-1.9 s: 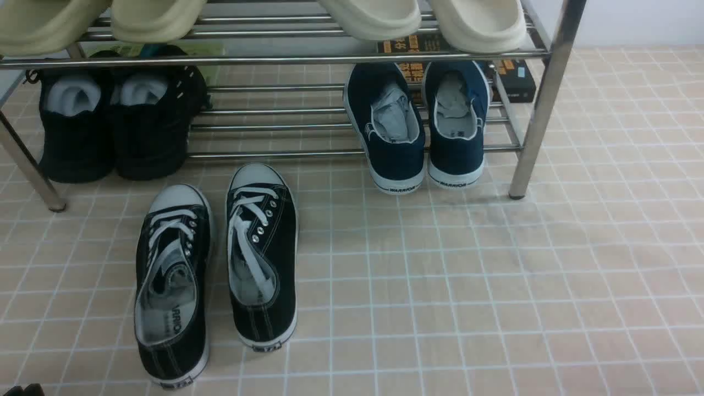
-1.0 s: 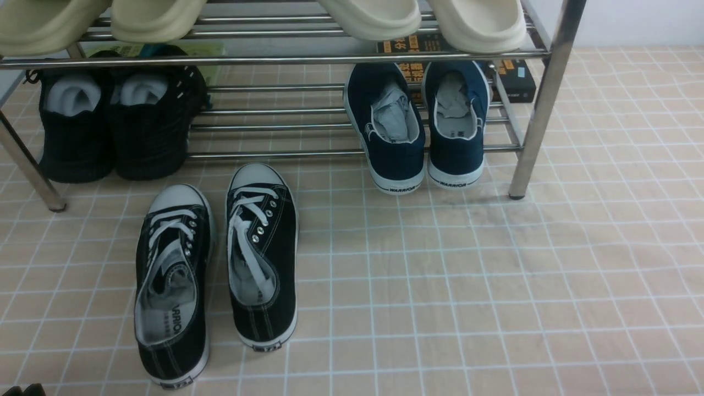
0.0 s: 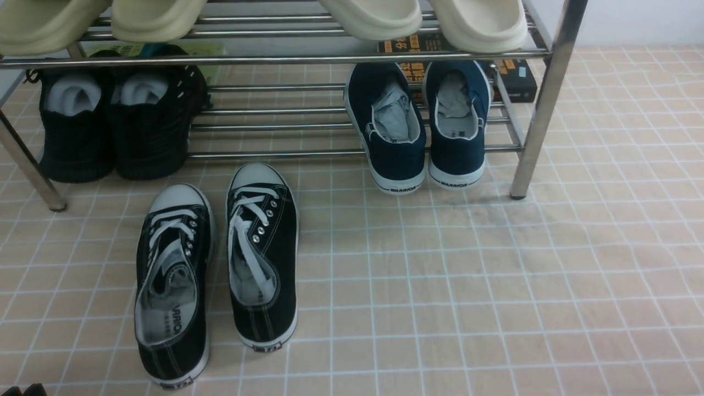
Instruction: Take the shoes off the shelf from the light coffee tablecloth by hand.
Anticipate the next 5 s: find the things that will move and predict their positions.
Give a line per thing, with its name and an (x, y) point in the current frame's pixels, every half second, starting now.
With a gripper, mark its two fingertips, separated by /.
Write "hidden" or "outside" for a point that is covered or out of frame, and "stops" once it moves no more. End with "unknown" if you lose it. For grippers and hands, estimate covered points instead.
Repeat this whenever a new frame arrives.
navy slip-on shoe: (386, 126) (386, 126) (386, 126) (386, 126) (387, 127) (379, 141) (343, 184) (350, 209) (357, 233) (361, 244) (361, 244)
robot's right gripper: outside outside (499, 234)/(500, 233) (379, 143)/(403, 131) (357, 149)/(382, 135) (378, 130)/(384, 127) (331, 209)/(337, 205) (359, 235)/(364, 231) (335, 242)/(352, 236) (400, 157)/(401, 156) (437, 137)/(470, 131)

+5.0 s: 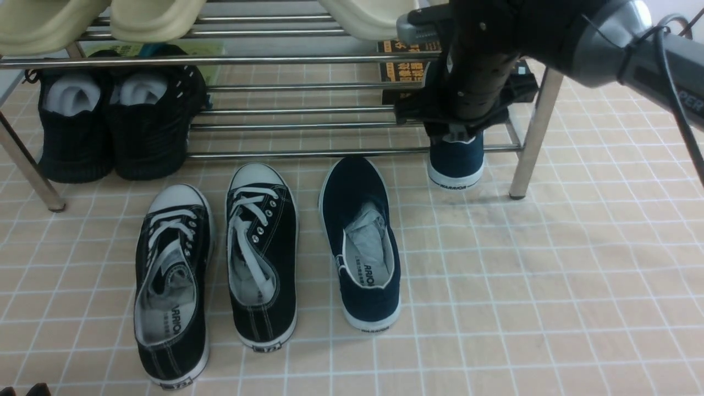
navy slip-on shoe: (456, 121) (457, 125) (458, 163) (479, 235) (465, 231) (450, 228) (444, 227) stops
robot's right gripper: (437, 137)/(470, 131) (430, 150)/(448, 147) (436, 171)/(440, 170) (462, 247)/(466, 246) (433, 241)/(436, 239) (429, 245)/(455, 231) (502, 191)/(510, 186) outside outside (639, 318)/(640, 317) (653, 358)/(655, 357)

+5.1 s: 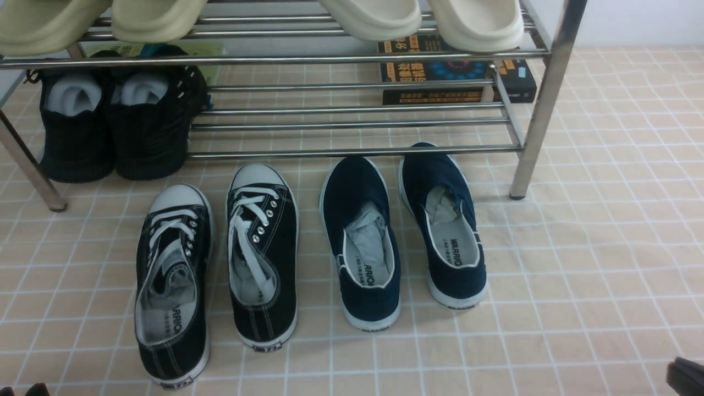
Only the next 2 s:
robot's right gripper: (674, 377)/(676, 375) outside outside stops

